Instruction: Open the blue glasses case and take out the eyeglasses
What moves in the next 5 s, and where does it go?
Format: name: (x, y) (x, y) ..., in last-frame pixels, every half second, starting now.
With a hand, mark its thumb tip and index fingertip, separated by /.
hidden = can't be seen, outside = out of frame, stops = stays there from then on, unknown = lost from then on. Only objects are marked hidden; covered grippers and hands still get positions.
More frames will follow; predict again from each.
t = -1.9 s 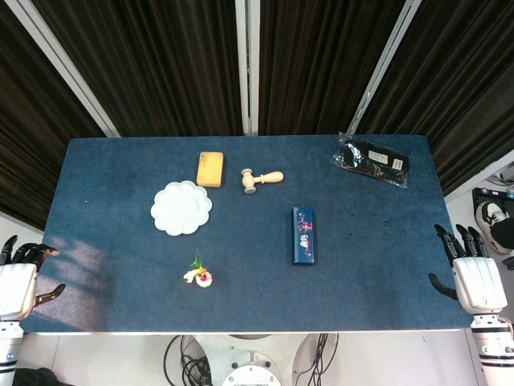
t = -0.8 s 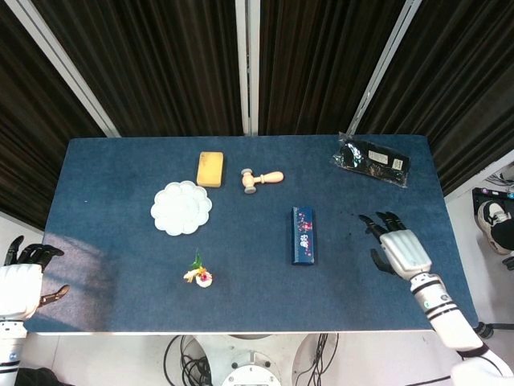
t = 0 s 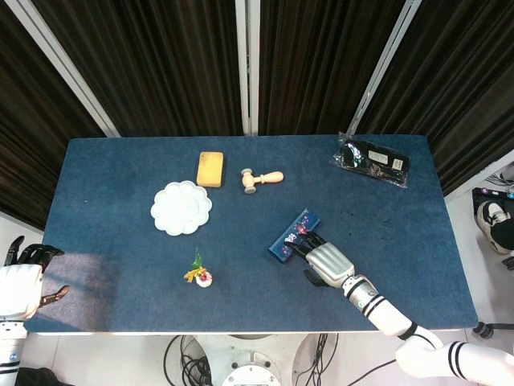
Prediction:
blue glasses case: (294, 236) (292, 236) (292, 236) (291, 235) (291, 235) (293, 236) (304, 238) (301, 232) (304, 230) (316, 224) (321, 222)
thin-framed eyeglasses: hidden hidden hidden hidden hidden hidden (305, 242) (306, 242) (309, 241) (321, 234) (326, 231)
right robot hand: (305, 271)/(285, 243) (312, 255)/(288, 220) (303, 244)/(278, 218) (299, 242)/(278, 220) (298, 239)/(280, 222) (298, 238)/(284, 223) (301, 234)/(288, 219) (288, 236)/(265, 211) (281, 262)/(254, 239) (312, 254)/(288, 226) (354, 235)/(339, 207)

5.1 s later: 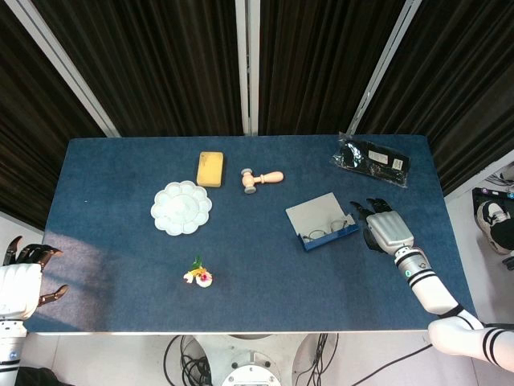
blue glasses case: (321, 222) (309, 226) (264, 244) (262, 245) (265, 246) (282, 247) (287, 248) (289, 246) (297, 243) (303, 241) (303, 241)
thin-framed eyeglasses: (326, 231) (316, 234) (277, 245) (274, 245) (277, 245) (288, 241) (291, 240) (291, 237) (294, 233) stops
right robot hand: (364, 230)/(351, 203) (343, 228)/(330, 203) (290, 241)/(269, 216) (267, 277)/(238, 254) (274, 279)/(246, 259) (306, 261)/(281, 237) (311, 263)/(284, 229) (312, 259)/(289, 217) (316, 238)/(298, 195) (309, 227)/(293, 190) (296, 227)/(281, 202)

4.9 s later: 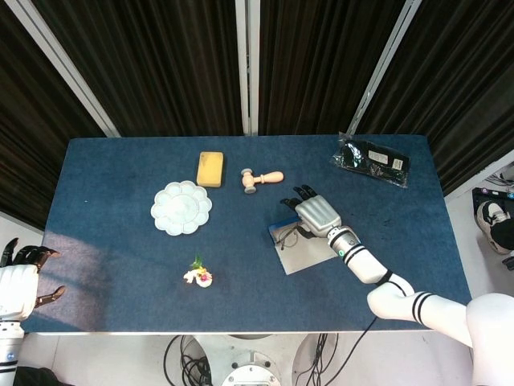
blue glasses case: (303, 241) (303, 241) (303, 240) (304, 229) (298, 226) (297, 223) (296, 222) (295, 223) (300, 217) (300, 229) (298, 228)
thin-framed eyeglasses: (297, 232) (298, 232) (299, 231) (300, 222) (296, 225) (296, 224) (295, 225) (295, 228) (302, 233) (304, 253) (304, 253)
right robot hand: (297, 228)/(280, 201) (293, 224)/(282, 208) (293, 222)/(285, 211) (293, 212)/(285, 202) (292, 213)/(281, 195) (291, 211)/(280, 192) (290, 211)/(280, 191) (289, 213)/(278, 193) (292, 209)/(280, 190) (292, 219)/(281, 191) (294, 235)/(283, 207)

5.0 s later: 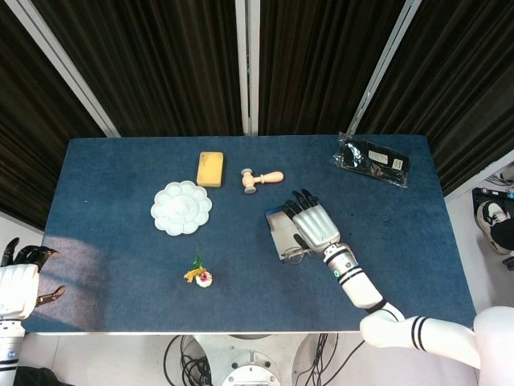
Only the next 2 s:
thin-framed eyeglasses: (304, 253) (304, 253) (304, 253) (282, 269) (265, 284)
right robot hand: (294, 235)/(283, 207) (303, 251)/(295, 240) (303, 250)/(299, 243) (281, 266)/(275, 257) (274, 278)/(250, 258)

